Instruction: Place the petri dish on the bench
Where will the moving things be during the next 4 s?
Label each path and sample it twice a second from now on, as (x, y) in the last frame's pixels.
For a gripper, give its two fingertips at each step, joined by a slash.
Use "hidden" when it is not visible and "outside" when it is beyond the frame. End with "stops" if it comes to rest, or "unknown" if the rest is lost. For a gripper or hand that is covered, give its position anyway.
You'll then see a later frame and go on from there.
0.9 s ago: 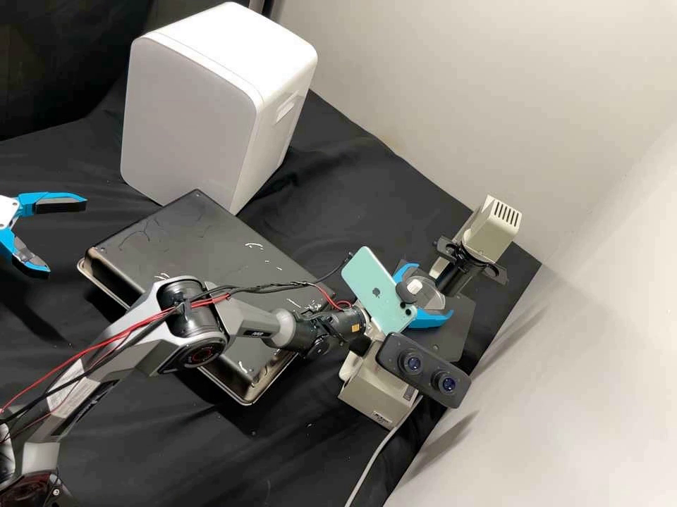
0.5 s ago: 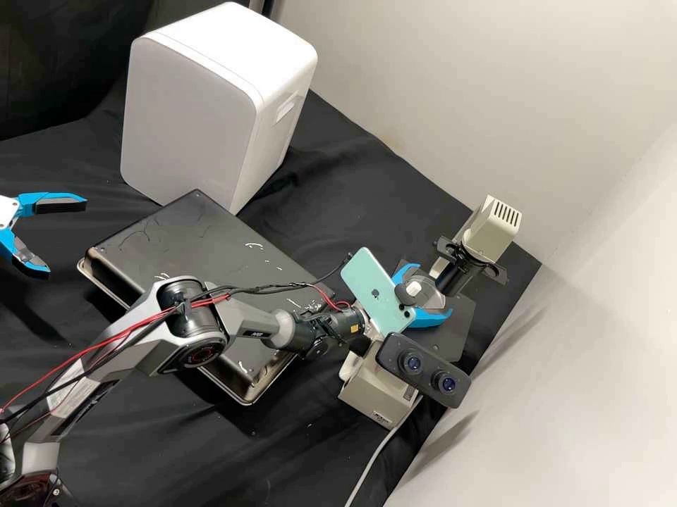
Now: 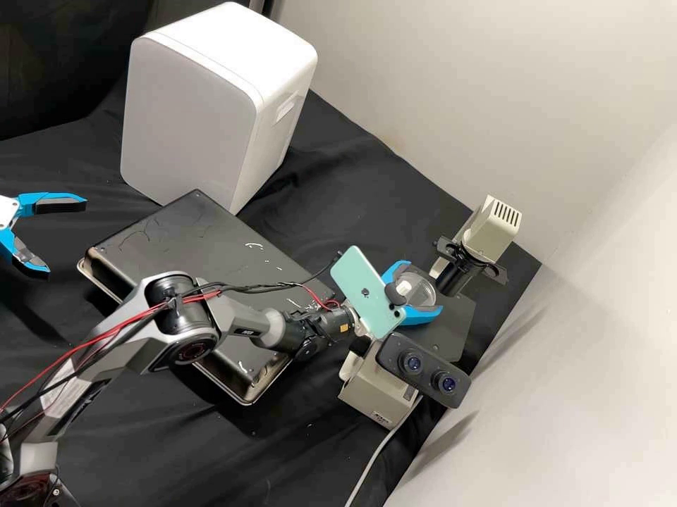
clear petri dish: (414, 289) (388, 284) (365, 271) (342, 258) (320, 250) (301, 255) (288, 260) (282, 267) (276, 273)
right gripper: (411, 263)/(443, 308) (385, 256)/(418, 300) (362, 242)/(395, 287) (339, 229)/(371, 273) (316, 221)/(349, 264) (295, 227)/(331, 267) (281, 234)/(318, 272) (275, 239)/(312, 278) (269, 244)/(307, 283)

